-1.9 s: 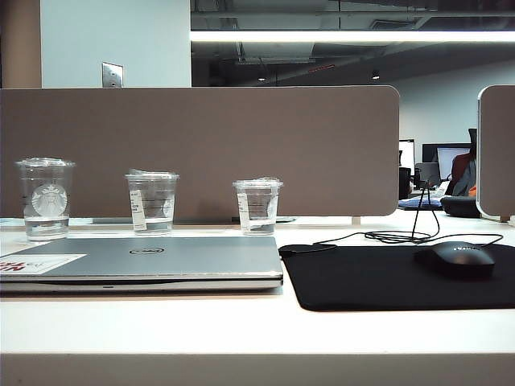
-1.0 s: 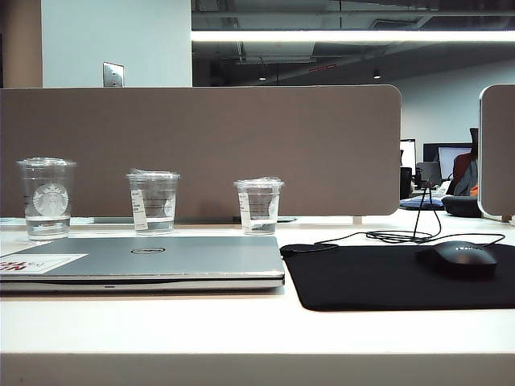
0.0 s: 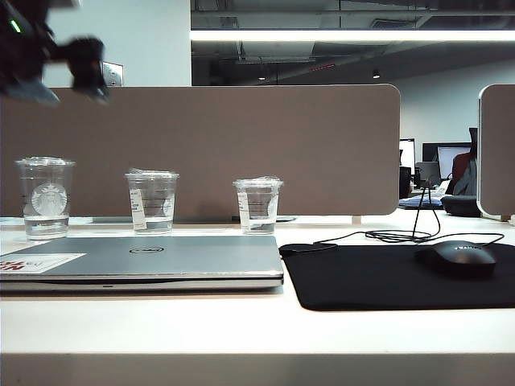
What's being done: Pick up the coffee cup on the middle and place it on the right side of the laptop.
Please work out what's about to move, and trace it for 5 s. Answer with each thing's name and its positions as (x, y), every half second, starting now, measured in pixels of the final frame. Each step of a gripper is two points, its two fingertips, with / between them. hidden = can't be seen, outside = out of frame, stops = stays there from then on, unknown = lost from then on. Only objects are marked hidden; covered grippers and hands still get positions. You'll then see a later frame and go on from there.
clear lidded plastic cup with white label: (152, 202) (152, 202) (152, 202) (155, 202) (157, 202) (162, 202) (166, 201) (181, 145) (221, 68) (279, 79) (321, 131)
robot's left gripper: (59, 97)/(110, 96) (109, 181)/(154, 179) (126, 183)/(167, 182) (139, 191)/(178, 190) (142, 194)/(180, 194) (149, 196)/(182, 196) (154, 194)/(185, 194) (161, 145)/(191, 142) (213, 64)/(237, 47) (277, 56)/(302, 36) (318, 134)/(348, 123)
robot's right gripper: outside outside (390, 23)/(390, 23) (390, 35)/(390, 35) (391, 46)/(391, 46) (391, 46)/(391, 46) (391, 46)/(391, 46) (395, 26)/(395, 26) outside outside outside

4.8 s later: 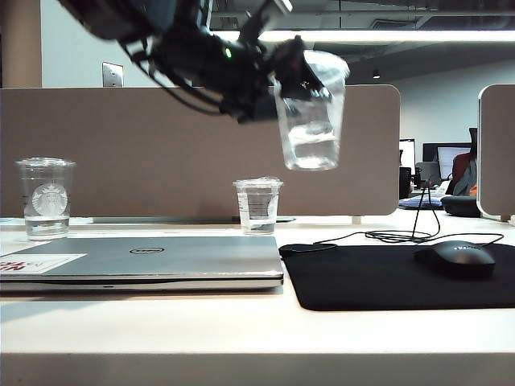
clear lidded plastic cup with white label: (311, 109) (337, 167) (354, 208) (350, 214) stops
robot's left gripper: (304, 110)/(331, 96) (347, 189)/(382, 183) (345, 199)/(381, 194) (331, 223)/(384, 217) (318, 217)/(373, 208) (272, 171)/(327, 158) outside outside outside (3, 122)/(4, 122) outside

